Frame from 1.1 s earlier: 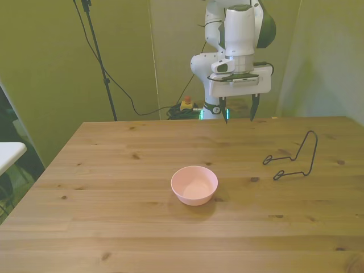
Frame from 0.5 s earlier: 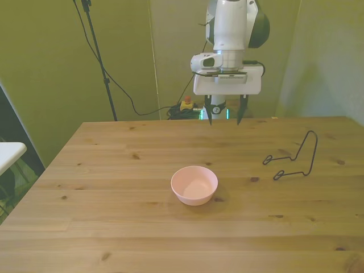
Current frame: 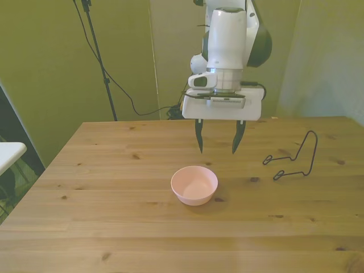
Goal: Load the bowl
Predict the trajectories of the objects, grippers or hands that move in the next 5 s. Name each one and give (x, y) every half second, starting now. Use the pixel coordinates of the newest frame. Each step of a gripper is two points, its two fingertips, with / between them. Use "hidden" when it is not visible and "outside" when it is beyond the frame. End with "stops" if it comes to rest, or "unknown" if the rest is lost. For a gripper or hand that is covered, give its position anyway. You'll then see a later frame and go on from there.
pink bowl: (195, 185) (195, 185) (195, 185) (195, 185) (214, 172) (245, 149) (269, 137) (280, 141) (284, 141) (288, 141) (292, 143)
gripper: (204, 149)/(232, 150) (198, 177)/(227, 180) (197, 185)/(224, 187) (203, 186)/(220, 187) (209, 186)/(215, 187) (237, 173)/(237, 173) (284, 127)/(284, 127) (297, 129)/(297, 129) (303, 125)/(303, 125) (297, 126)/(297, 126) (302, 128)/(302, 128)

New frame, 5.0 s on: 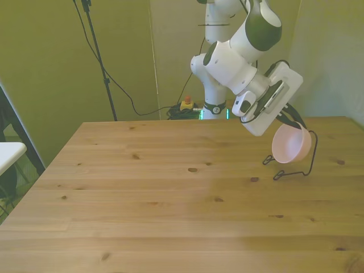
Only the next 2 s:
pink bowl: (292, 143) (300, 151) (297, 150) (294, 149) (291, 148)
gripper: (302, 128)/(302, 128) (310, 135)/(310, 135) (312, 135)/(312, 135) (308, 133)/(308, 133) (302, 134)/(302, 134)

